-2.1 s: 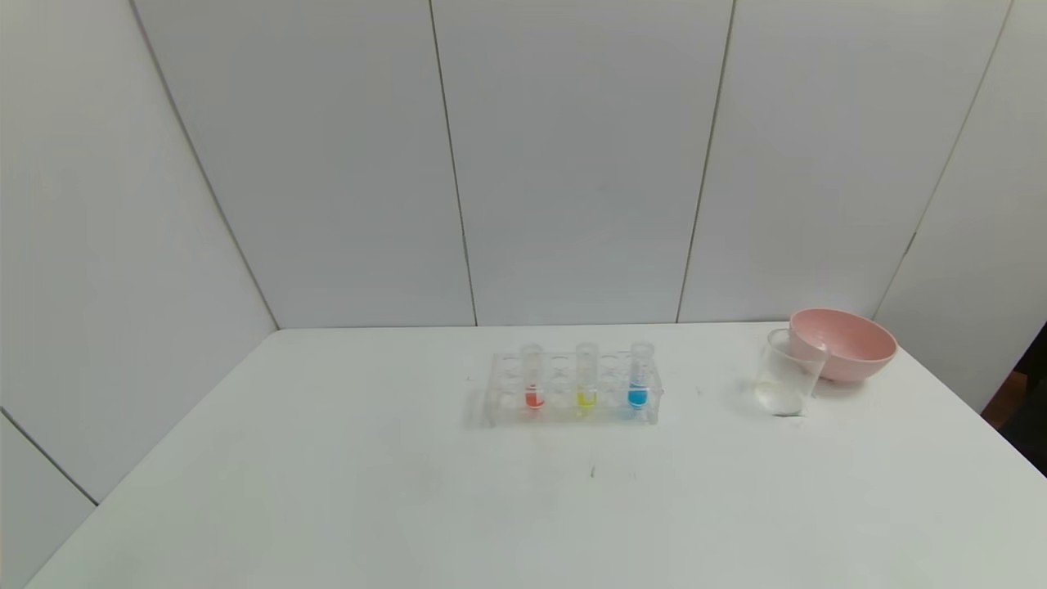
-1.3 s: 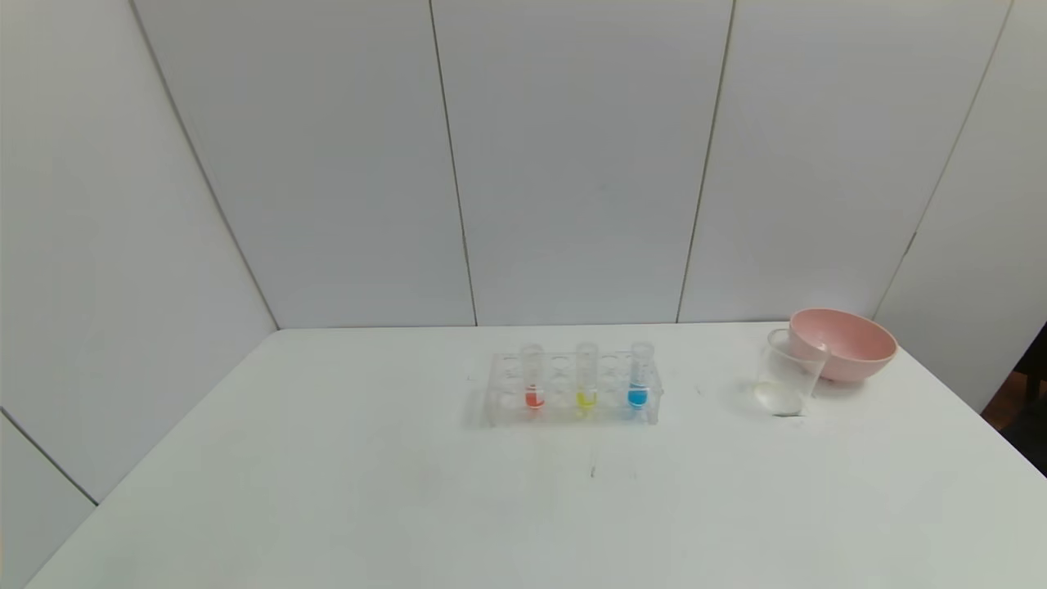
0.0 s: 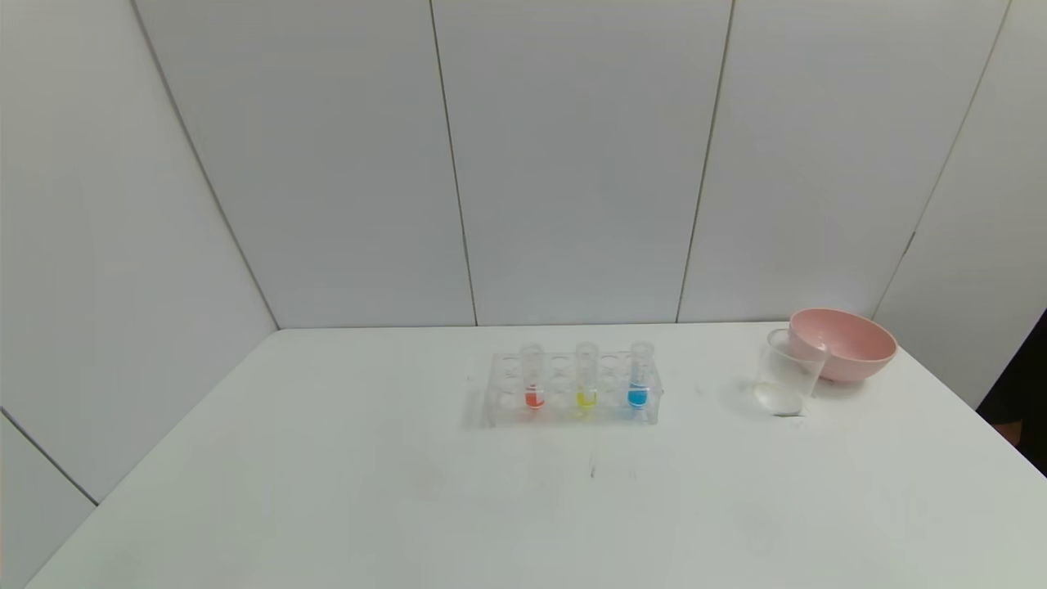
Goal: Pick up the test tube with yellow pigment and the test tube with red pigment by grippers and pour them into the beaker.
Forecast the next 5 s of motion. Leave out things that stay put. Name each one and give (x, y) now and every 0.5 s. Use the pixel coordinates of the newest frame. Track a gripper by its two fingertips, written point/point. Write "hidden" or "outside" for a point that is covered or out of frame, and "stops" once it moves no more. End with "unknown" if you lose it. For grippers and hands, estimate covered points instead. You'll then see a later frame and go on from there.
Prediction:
robot's right gripper: outside outside (990, 392)/outside (832, 418)/(933, 388) (704, 457)/(805, 427) (596, 469)/(698, 435) (509, 449)/(604, 425) (484, 428)/(569, 410) (496, 391)/(569, 383) (494, 368)/(563, 362) (498, 368)/(564, 360)

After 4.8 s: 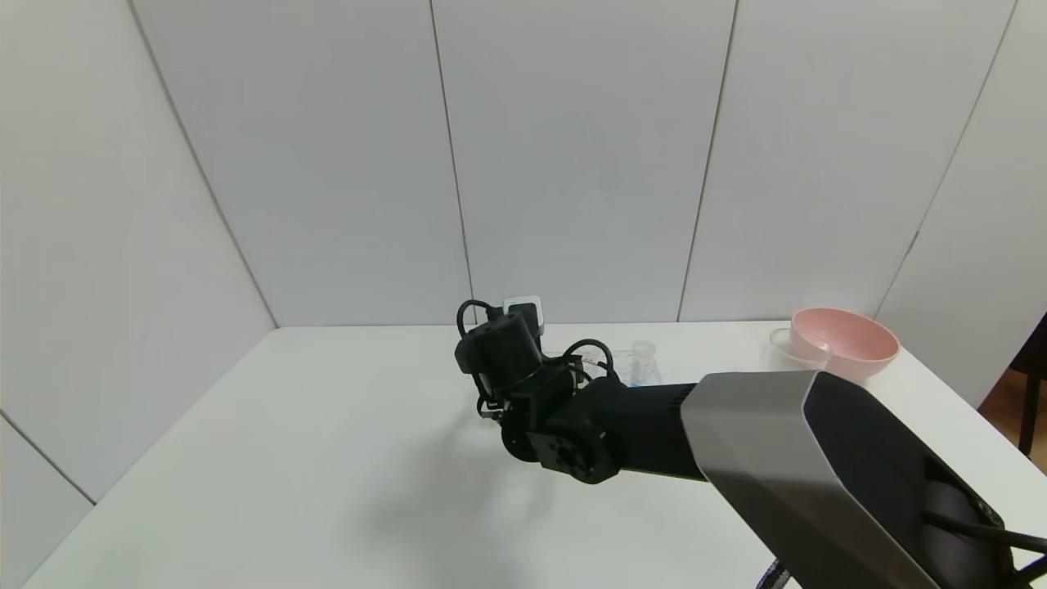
test tube with red pigment: hidden hidden hidden hidden hidden hidden hidden (599, 389) (697, 375) (806, 341) (871, 326)
robot's right gripper: (497, 365)/(564, 357) (509, 367)/(553, 362) (523, 365)/(541, 363) (523, 363)/(541, 361) (526, 342)/(545, 339) (525, 318)/(546, 315) (527, 321)/(548, 318) (560, 372)/(580, 364) (673, 371)/(690, 360) (789, 330)/(802, 318) (855, 328)/(867, 316)

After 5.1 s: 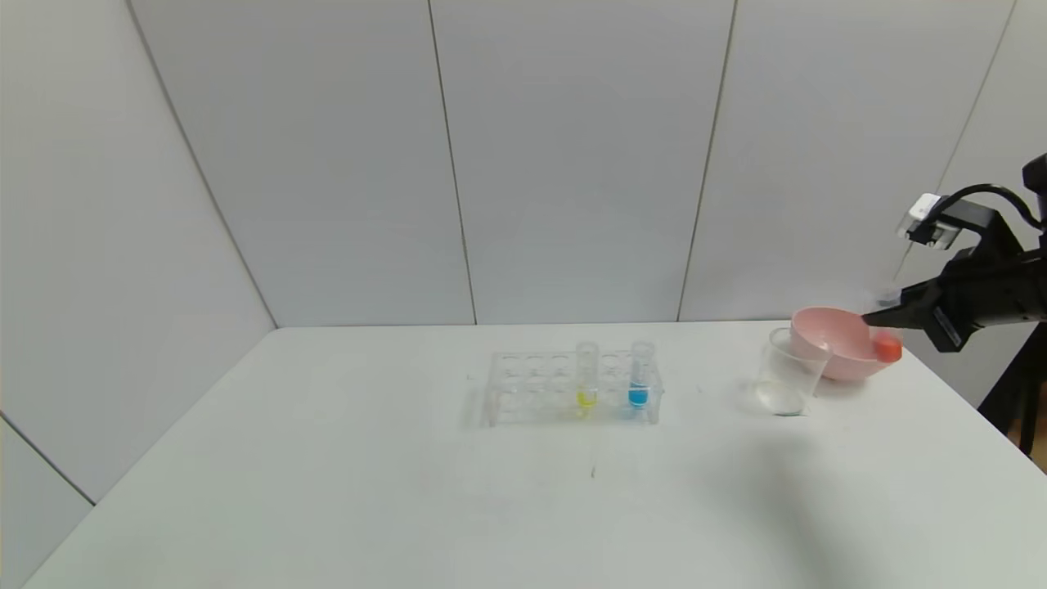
test tube with red pigment: (885, 324) (905, 322) (906, 326) (892, 327) (874, 326) (866, 326) (865, 324) (868, 317) (866, 307) (869, 301) (867, 296)
robot's right gripper: (864, 321)/(875, 308) (883, 316)/(892, 302) (887, 323)/(893, 308) (869, 330)/(873, 313) (860, 330)/(862, 313) (846, 333)/(847, 316) (850, 336)/(850, 318) (860, 324)/(858, 306) (858, 319)/(854, 301) (860, 312)/(854, 294) (859, 306)/(852, 288)

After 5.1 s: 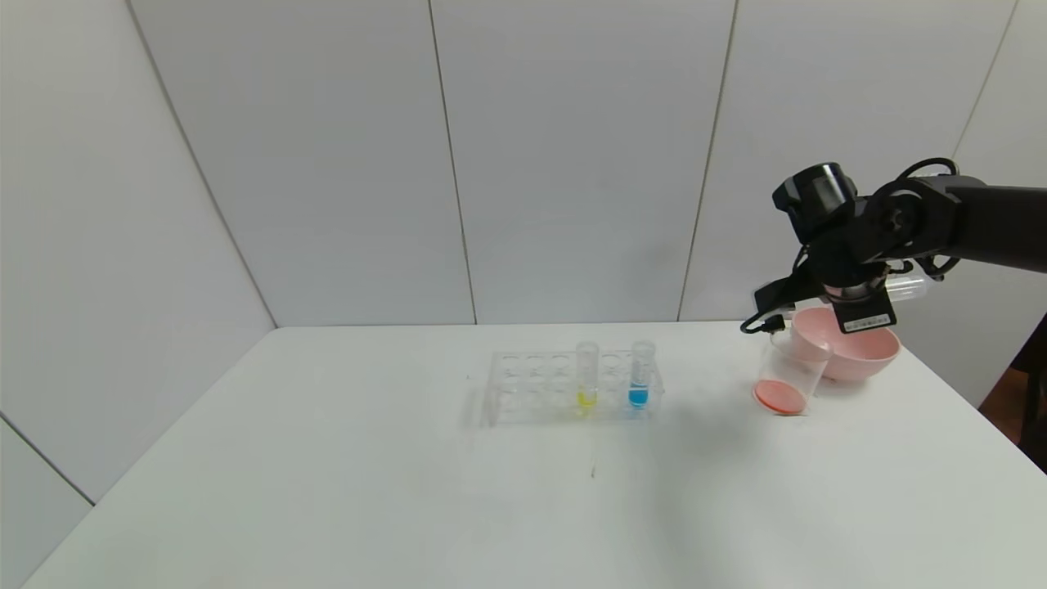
test tube with red pigment: (867, 294) (866, 293) (899, 284) (930, 270) (905, 270) (869, 295) (855, 308) (851, 328) (851, 344) (852, 347) hidden
robot's right gripper: (859, 306)/(852, 287) (852, 305)/(851, 287) (863, 295)/(872, 281) (916, 270)/(931, 261) (889, 256)/(905, 255) (860, 283)/(875, 283) (851, 298)/(865, 297) (839, 300)/(874, 299) (838, 290)/(885, 288) (812, 281)/(867, 274) (766, 309)/(838, 302)

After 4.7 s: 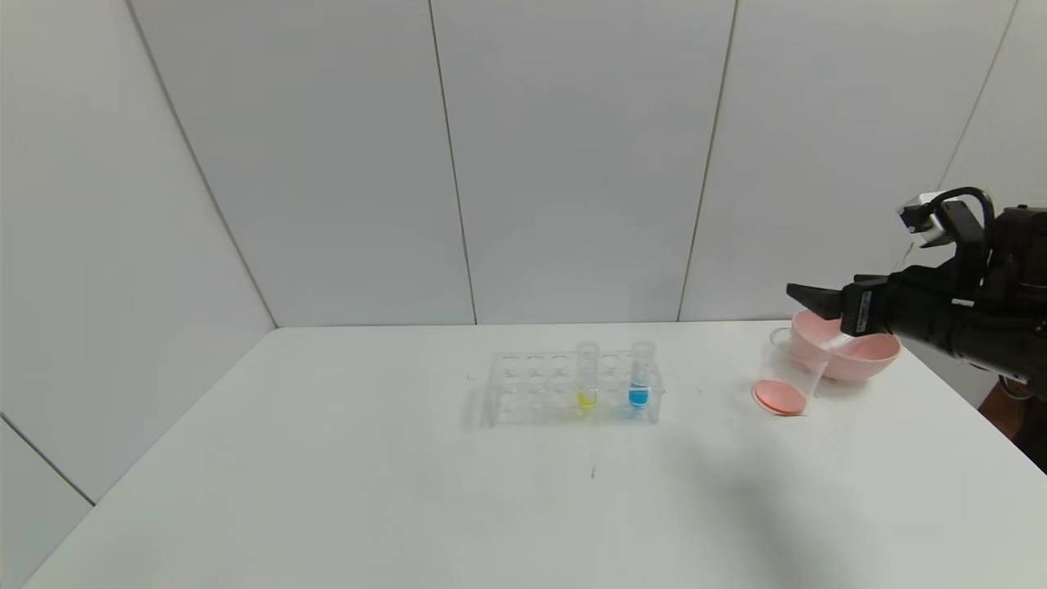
robot's right gripper: (794, 290)/(858, 282) (731, 333)/(805, 322) (661, 354)/(748, 344) (578, 405)/(662, 392) (555, 402)/(633, 393) (558, 379)/(628, 375) (547, 378)/(615, 373) (554, 370)/(621, 367) (555, 367)/(619, 364) (577, 366)/(599, 365) (580, 367)/(598, 366)

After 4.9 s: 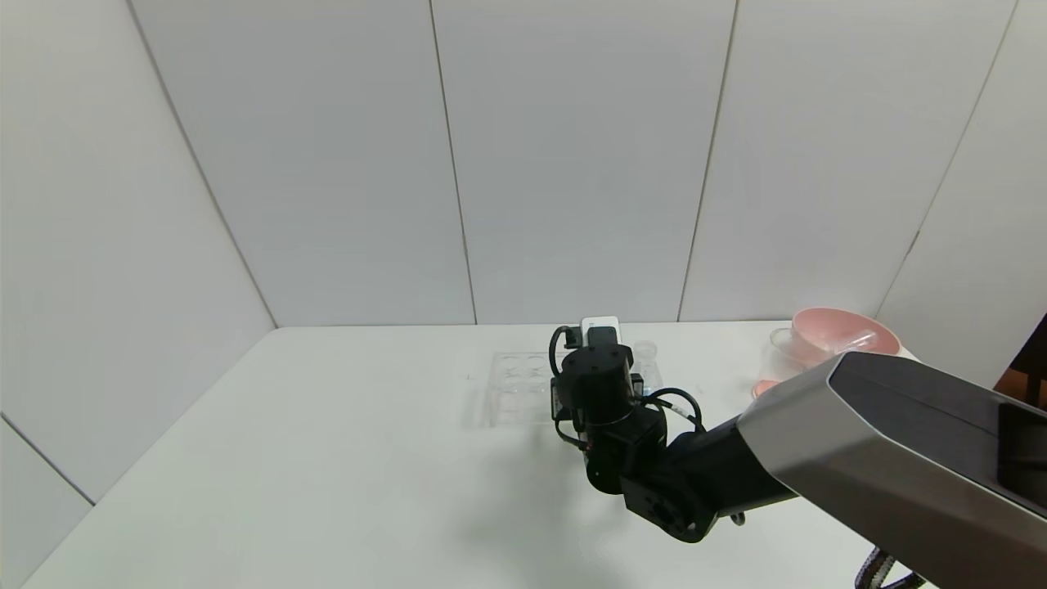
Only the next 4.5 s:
test tube with yellow pigment: hidden hidden hidden (610, 362) (737, 353) (870, 336) (903, 323) (911, 312) (908, 312) (872, 318)
robot's right gripper: (580, 367)/(598, 366) (578, 353)/(597, 352) (584, 322)/(604, 320) (600, 344)/(620, 339) (727, 344)/(745, 337) (867, 333)/(883, 322) (909, 308)/(924, 297) (896, 312)/(905, 298) (895, 310)/(898, 294) (857, 320)/(859, 304)

